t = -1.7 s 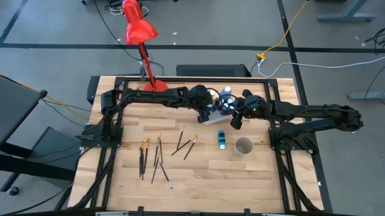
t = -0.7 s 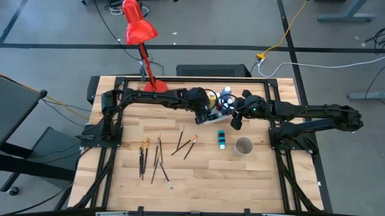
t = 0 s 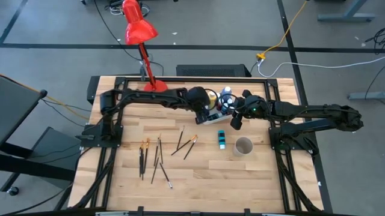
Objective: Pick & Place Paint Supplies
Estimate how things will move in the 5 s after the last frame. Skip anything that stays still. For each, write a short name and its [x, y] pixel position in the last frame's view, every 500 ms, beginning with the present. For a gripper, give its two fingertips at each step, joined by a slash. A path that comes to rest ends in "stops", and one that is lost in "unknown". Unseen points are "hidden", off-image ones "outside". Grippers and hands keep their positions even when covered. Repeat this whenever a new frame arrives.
robot's right gripper: [226, 110]/[228, 105] [226, 110]/[228, 105] [226, 110]/[228, 105] [225, 110]/[227, 105] [225, 110]/[227, 105] [216, 111]/[218, 106] [211, 107]/[212, 106] [210, 109]/[210, 109] [212, 107]/[212, 107] [217, 105]/[217, 105] [216, 110]/[217, 109]

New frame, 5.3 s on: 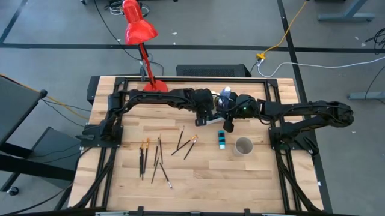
grey cup: [243, 146] [243, 146] [243, 146] [243, 146] [238, 147] [227, 149] [215, 151] [203, 150] [200, 147] stops
robot's left gripper: [207, 108]/[207, 114] [206, 111]/[205, 118] [198, 115]/[197, 122] [197, 116]/[197, 123] [200, 115]/[200, 122] [200, 115]/[200, 122] [196, 109]/[196, 116] [185, 103]/[185, 111] stops
robot's right gripper: [215, 114]/[216, 111] [219, 117]/[221, 111] [228, 137]/[228, 131] [241, 154]/[240, 148] [242, 155]/[241, 149] [242, 155]/[242, 154] [222, 158]/[222, 157] [204, 159]/[204, 159] [204, 156]/[204, 156] [205, 154]/[203, 152] [206, 154]/[204, 149]

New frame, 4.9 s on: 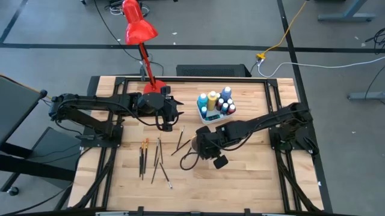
small turquoise paint bottle: hidden hidden [221, 139] [221, 139] [221, 139] [224, 130] [224, 127] [225, 127] [225, 126] [223, 124] [221, 115]
robot's left gripper: [183, 104]/[183, 112] [182, 101]/[183, 109] [181, 99]/[182, 107] [178, 97]/[180, 104] stops
robot's right gripper: [205, 155]/[203, 151] [219, 147]/[218, 142] [231, 147]/[236, 142] [221, 149]/[225, 145] [221, 148]/[226, 145] [226, 141]/[231, 138] [223, 138]/[228, 135] [223, 137]/[228, 134] [230, 135]/[234, 132] [233, 137]/[236, 134] [227, 118]/[228, 112]

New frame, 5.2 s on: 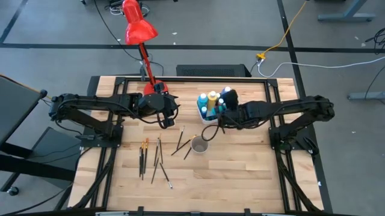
robot's right gripper: [230, 107]/[229, 103] [221, 105]/[217, 104] [225, 107]/[221, 106] [221, 109]/[217, 110] [214, 114]/[210, 115] [213, 116]/[207, 117] [211, 113]/[206, 113] [211, 117]/[206, 116] [210, 116]/[204, 115] [209, 115]/[203, 112] [213, 108]/[212, 99]

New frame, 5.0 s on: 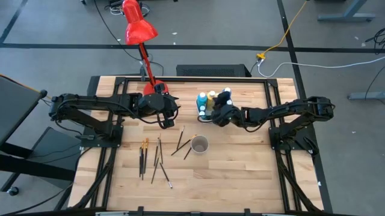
robot's right gripper: [213, 108]/[212, 99] [207, 123]/[208, 113] [201, 120]/[204, 110] [199, 119]/[202, 110] [200, 116]/[201, 111] [213, 108]/[216, 104] [218, 109]/[221, 106] [216, 110]/[220, 105] [215, 109]/[220, 104] [216, 106]/[216, 106] [214, 110]/[215, 109]

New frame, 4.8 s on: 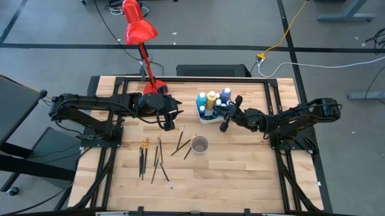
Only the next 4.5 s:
robot's left gripper: [181, 103]/[183, 110] [181, 103]/[183, 110] [182, 103]/[183, 110] [181, 103]/[183, 110] [181, 103]/[183, 110] [186, 114]/[187, 122] [172, 123]/[173, 130] [153, 131]/[156, 137] [140, 134]/[145, 136] [146, 136]/[151, 138]
robot's right gripper: [215, 107]/[215, 106] [214, 120]/[215, 118] [215, 117]/[215, 117] [214, 109]/[214, 109] [212, 109]/[212, 109] [209, 119]/[209, 119] [209, 128]/[209, 123] stops

